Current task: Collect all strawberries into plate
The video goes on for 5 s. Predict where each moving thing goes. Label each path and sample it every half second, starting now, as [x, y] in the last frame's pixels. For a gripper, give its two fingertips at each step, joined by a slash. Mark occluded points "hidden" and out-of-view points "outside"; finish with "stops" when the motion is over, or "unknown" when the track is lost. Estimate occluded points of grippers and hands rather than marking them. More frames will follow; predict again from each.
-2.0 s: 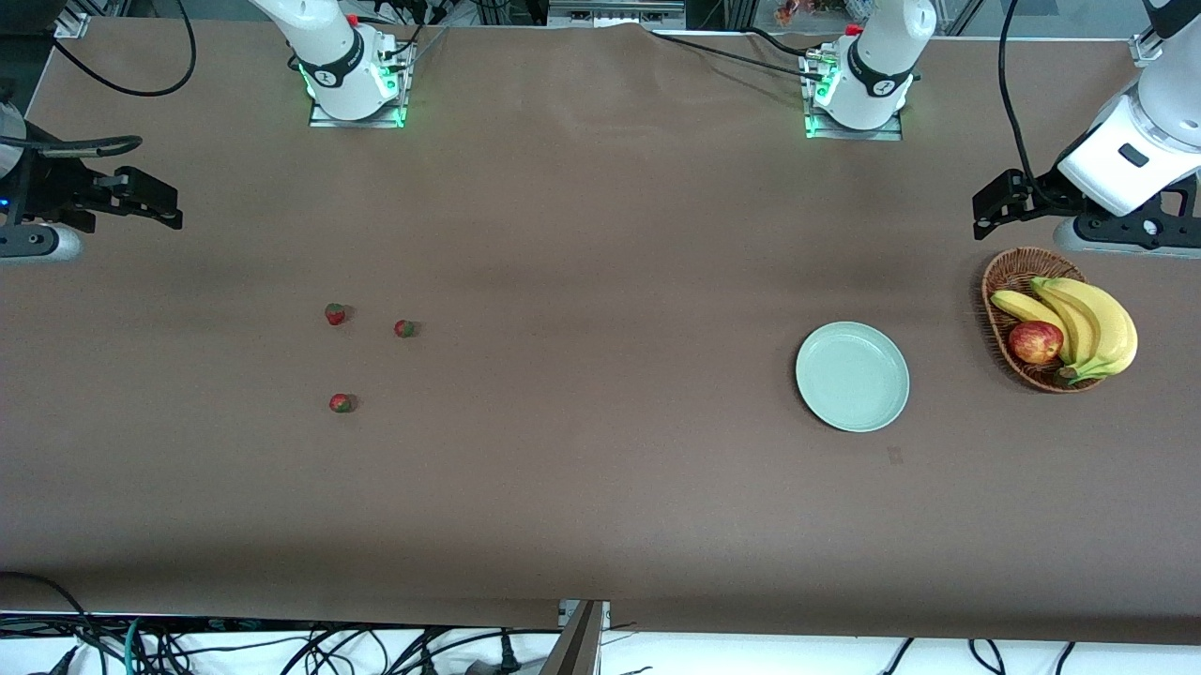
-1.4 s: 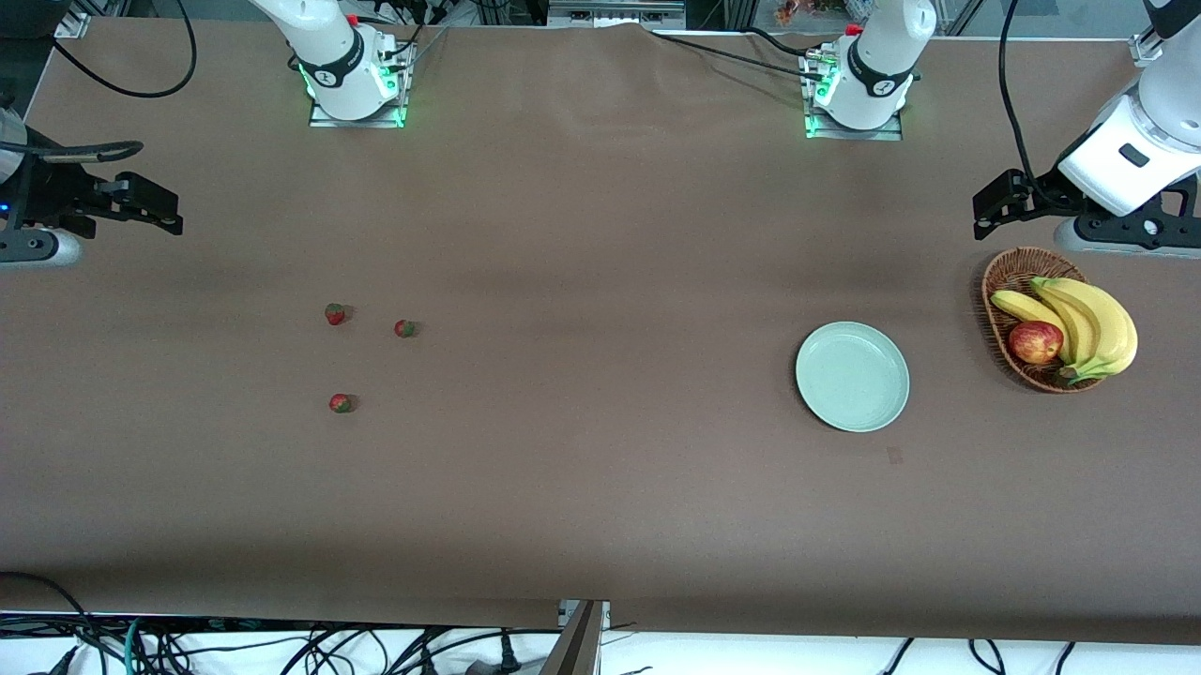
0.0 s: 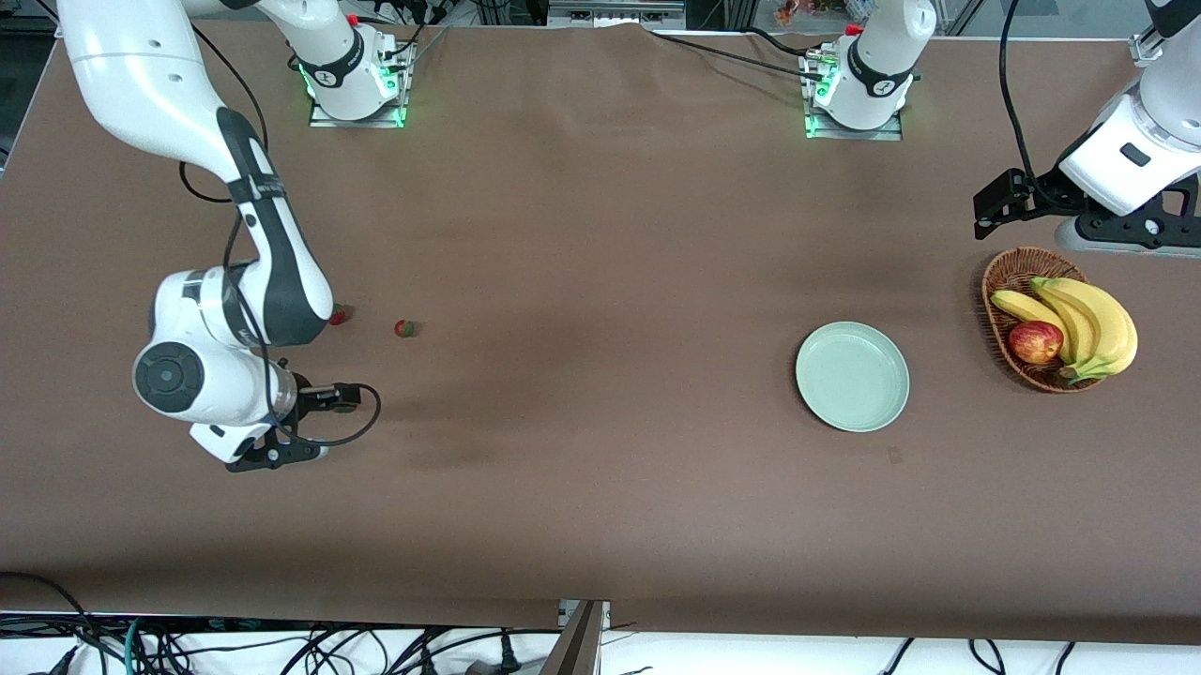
small red strawberry: hidden [342, 403] [342, 403] [342, 403] [342, 403] hidden hidden [704, 324] [723, 349] stops
robot's left gripper: [977, 235]/[1054, 241] [977, 235]/[1054, 241] [977, 235]/[1054, 241] [977, 235]/[1054, 241] [977, 235]/[1054, 241] [977, 235]/[1054, 241] [978, 235]/[1054, 241] [978, 235]/[1054, 241] [976, 229]/[1052, 235] [970, 226]/[1046, 232] [887, 245]/[950, 258]
robot's right gripper: [297, 412]/[351, 403] [311, 412]/[360, 400] [307, 410]/[355, 398] [322, 407]/[349, 400] [340, 410]/[357, 405] [462, 393]/[479, 391] [621, 349]/[638, 349] [685, 314]/[702, 314] [641, 345]/[690, 349] [489, 379]/[544, 381] [372, 370]/[426, 368]

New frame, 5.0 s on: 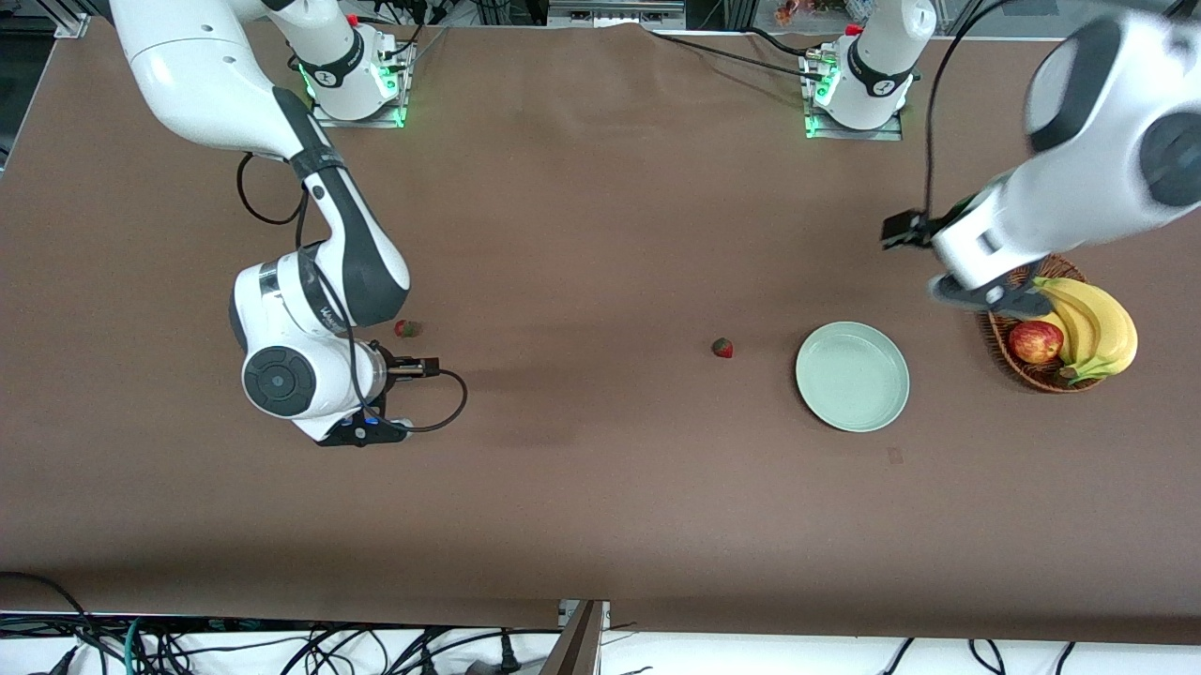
small red strawberry: [405, 328] [405, 328] hidden hidden hidden hidden hidden hidden [693, 331] hidden hidden
robot's left gripper: [887, 245]/[950, 258] [751, 319]/[804, 327] [699, 342]/[746, 346] [705, 343]/[726, 345] [770, 351]/[789, 353] [859, 364]/[877, 372] [837, 358]/[869, 372] [845, 360]/[895, 381] [833, 363]/[883, 383] [767, 353]/[818, 365] [678, 338]/[727, 339]
robot's right gripper: [372, 370]/[426, 368] [370, 352]/[421, 349] [378, 328]/[426, 325] [385, 324]/[423, 320] [396, 326]/[413, 324] [421, 357]/[438, 356] [586, 352]/[602, 355] [680, 331]/[696, 332] [676, 328]/[713, 332] [550, 371]/[603, 373] [386, 363]/[443, 361]

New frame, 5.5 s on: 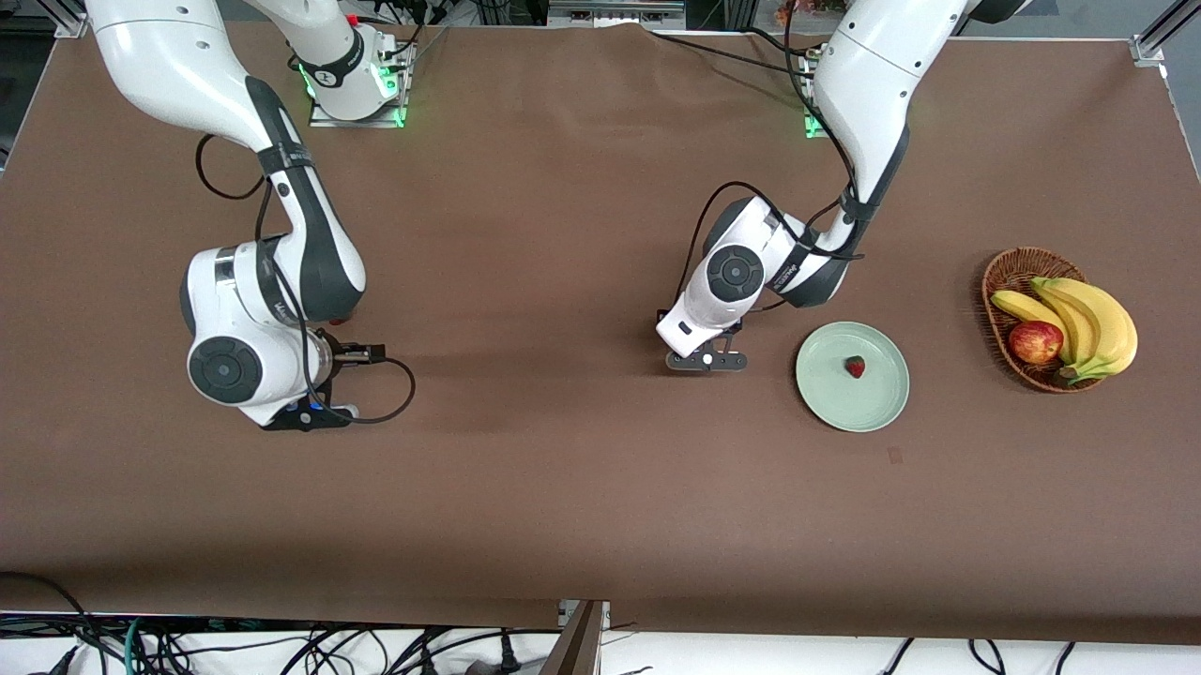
robot's left gripper: [669, 329]/[705, 331] [697, 338]/[714, 339] [817, 366]/[834, 370] [815, 380]/[830, 387] [806, 376]/[847, 395] [826, 365]/[877, 389] [814, 355]/[866, 373] [805, 354]/[856, 370] [751, 358]/[800, 366] [669, 355]/[717, 360] [664, 356]/[698, 358]
robot's right gripper: [316, 354]/[371, 352] [294, 327]/[345, 322] [304, 318]/[352, 313] [320, 315]/[344, 313] [352, 334]/[369, 333] [513, 356]/[528, 359] [652, 342]/[667, 345] [646, 347]/[684, 355] [503, 374]/[558, 375] [322, 356]/[383, 351] [160, 297]/[233, 290]

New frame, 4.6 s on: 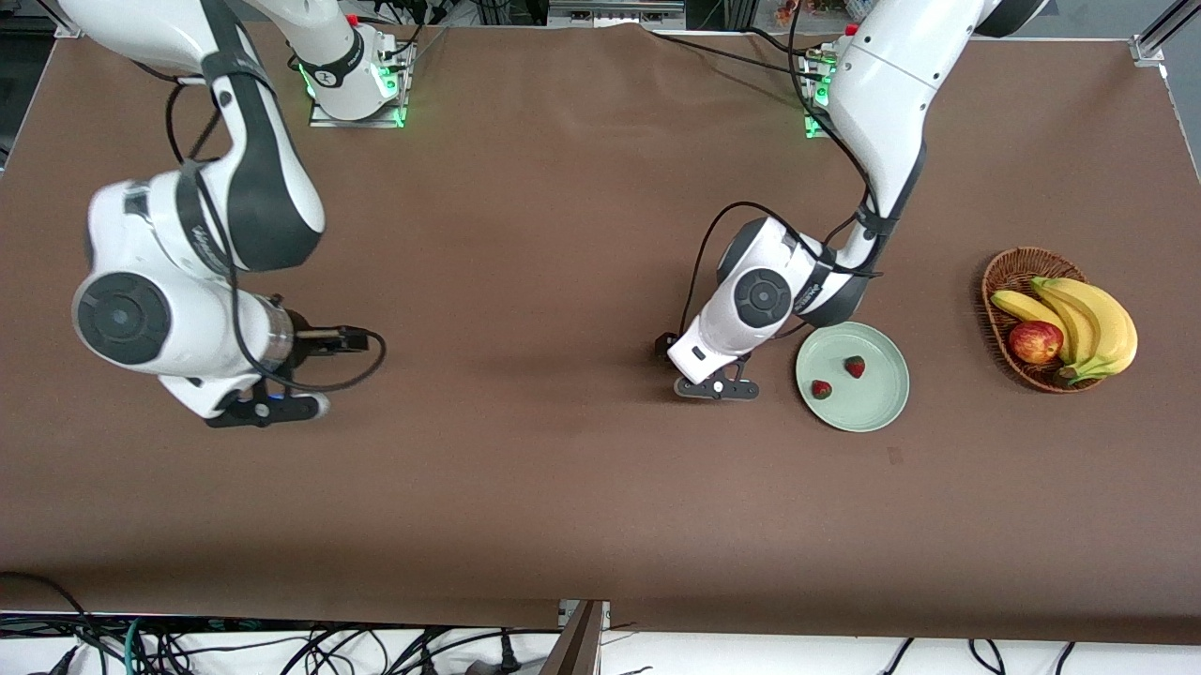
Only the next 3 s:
robot's left gripper: [666, 354]/[713, 358] [668, 357]/[694, 359] [712, 359]/[731, 359] [837, 363]/[857, 367] [822, 358]/[860, 367] [862, 358]/[925, 370] [951, 265]/[1029, 272]
robot's right gripper: [291, 350]/[354, 345] [134, 277]/[209, 270] [122, 208]/[202, 199] [117, 198]/[197, 190] stops

